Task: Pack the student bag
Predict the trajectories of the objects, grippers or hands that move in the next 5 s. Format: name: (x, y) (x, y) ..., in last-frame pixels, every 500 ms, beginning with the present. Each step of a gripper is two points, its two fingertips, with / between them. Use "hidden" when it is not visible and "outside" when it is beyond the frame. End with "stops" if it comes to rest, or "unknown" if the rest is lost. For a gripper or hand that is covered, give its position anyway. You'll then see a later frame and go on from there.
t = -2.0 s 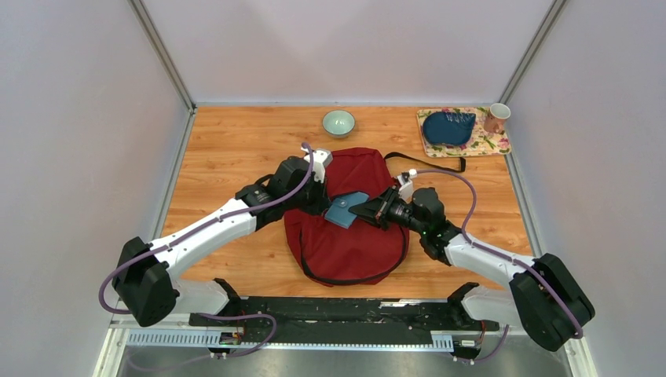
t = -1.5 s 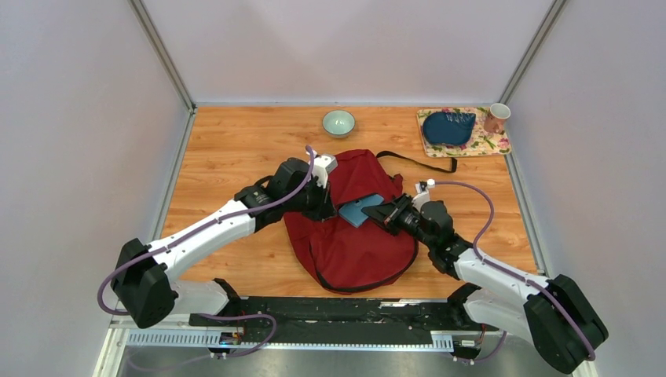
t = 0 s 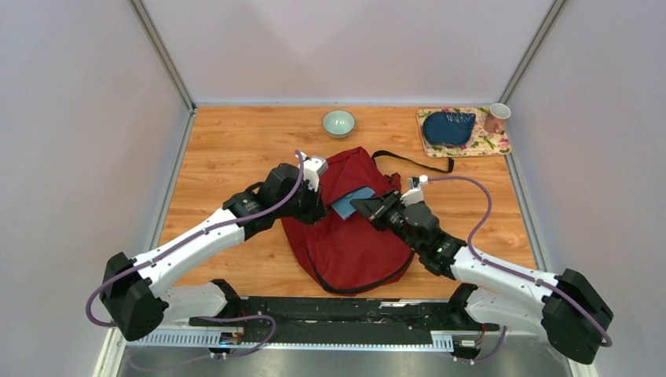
small blue wallet: (353, 202) (350, 200) (339, 201) (334, 200) hidden hidden (330, 199) hidden hidden hidden hidden
robot's left gripper: (327, 214)/(327, 214) (325, 212)/(325, 212) (324, 212)/(324, 212) (321, 207)/(321, 207) (323, 207)/(323, 207) (320, 207)/(320, 207) (320, 209)/(320, 209) (321, 210)/(321, 210) (318, 230)/(329, 236) (319, 234)/(332, 244) (325, 247)/(331, 254)
robot's right gripper: (353, 200)/(353, 200) (351, 200)/(351, 200) (336, 200)/(336, 200) (331, 197)/(331, 197) (326, 189)/(327, 190) (335, 191)/(347, 199) (337, 201)/(337, 201) (330, 199)/(330, 199) (384, 196)/(393, 200) (373, 201)/(384, 203) (362, 195)/(375, 196)

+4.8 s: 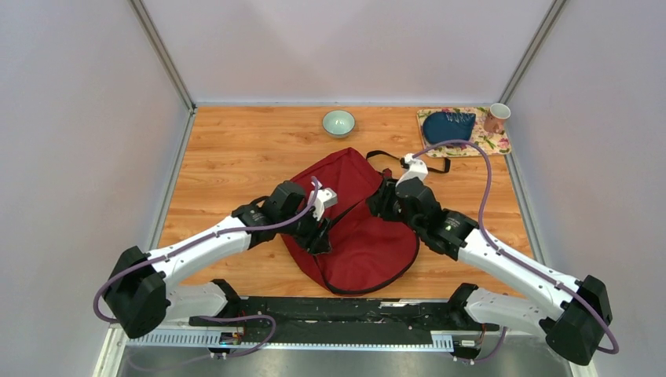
robot's left gripper: (323, 242)/(331, 251) (325, 248)/(332, 257) (319, 244)/(328, 255) (316, 237)/(326, 248) (307, 203)/(323, 211) (297, 210)/(311, 214) (290, 218)/(307, 220) (297, 236)/(311, 233) (300, 236)/(314, 232) (303, 236)/(317, 232) (311, 236)/(318, 233)
robot's right gripper: (368, 200)/(379, 201) (342, 198)/(352, 197) (360, 205)/(366, 205) (347, 189)/(353, 188) (345, 197)/(350, 197) (359, 201)/(364, 201) (342, 200)/(352, 198) (325, 223)/(334, 219) (330, 233)/(339, 227) (333, 242)/(342, 237) (330, 242)/(339, 238)

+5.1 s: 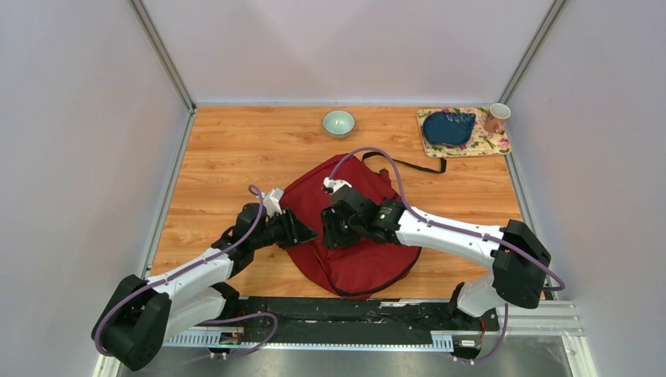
robot's right gripper: (324, 243)/(334, 240) (320, 239)/(329, 235) (320, 231)/(329, 227) (325, 236)/(334, 232) (326, 243)/(339, 237) (326, 247)/(334, 243) (329, 248)/(329, 248) (331, 246)/(331, 246) (331, 237)/(331, 237) stops

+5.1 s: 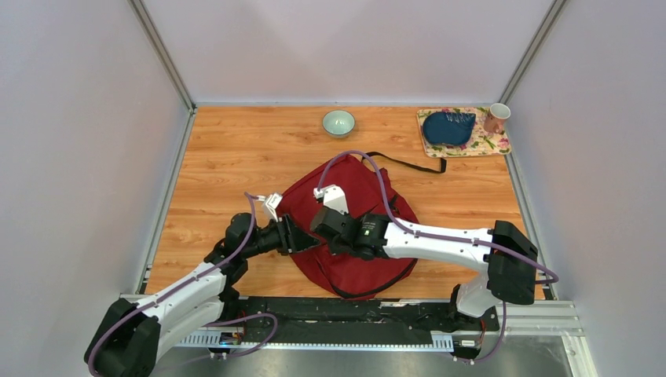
robot's left gripper: (314, 241)/(319, 240) (317, 258)/(322, 256) (322, 251)/(325, 249) (323, 252)/(326, 249) (320, 260)/(325, 256) (324, 255)/(328, 250) (327, 254)/(328, 253) (328, 255)/(330, 252) (329, 258)/(329, 258) stops
robot's right gripper: (333, 238)/(333, 238) (331, 245)/(331, 245) (332, 253)/(332, 253) (333, 254)/(333, 254) (333, 254)/(333, 254) (332, 254)/(332, 254) (333, 255)/(333, 255) (333, 255)/(333, 255) (334, 256)/(334, 256) (333, 258)/(337, 257) (329, 263)/(338, 261)

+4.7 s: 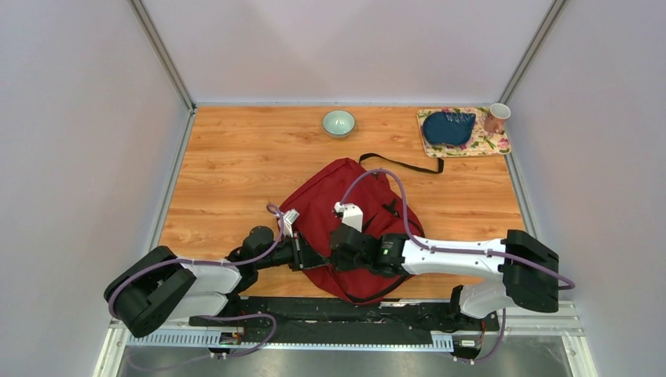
robot's left gripper: (328, 261)/(328, 261) (327, 262)/(327, 262) (327, 261)/(327, 261) (329, 255)/(329, 255) (327, 258)/(327, 258) (323, 258)/(323, 258) (322, 260)/(322, 260) (322, 260)/(322, 260) (320, 259)/(320, 259) (314, 255)/(314, 255) (305, 249)/(305, 249)
robot's right gripper: (331, 260)/(337, 258) (330, 266)/(337, 264) (332, 263)/(332, 263) (338, 254)/(338, 254) (352, 244)/(352, 244) (346, 244)/(346, 244) (340, 245)/(347, 243) (344, 243)/(346, 243) (348, 237)/(348, 237) (352, 231)/(352, 231) (356, 221)/(356, 221)

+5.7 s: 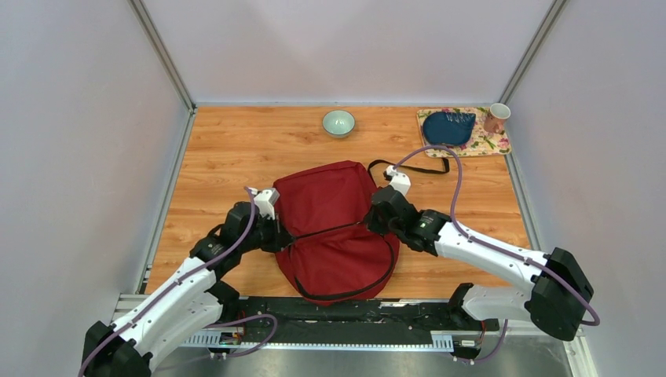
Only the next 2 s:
red backpack: (334, 230) (332, 229) (333, 228) (334, 229) (338, 215)
robot's left gripper: (293, 238)/(293, 238) (290, 232)/(290, 232) (276, 180)/(295, 180) (286, 239)/(300, 234) (308, 188)/(319, 182)
robot's right gripper: (367, 218)/(367, 218) (375, 218)/(375, 218) (380, 197)/(398, 202) (363, 220)/(380, 224) (351, 196)/(368, 203)

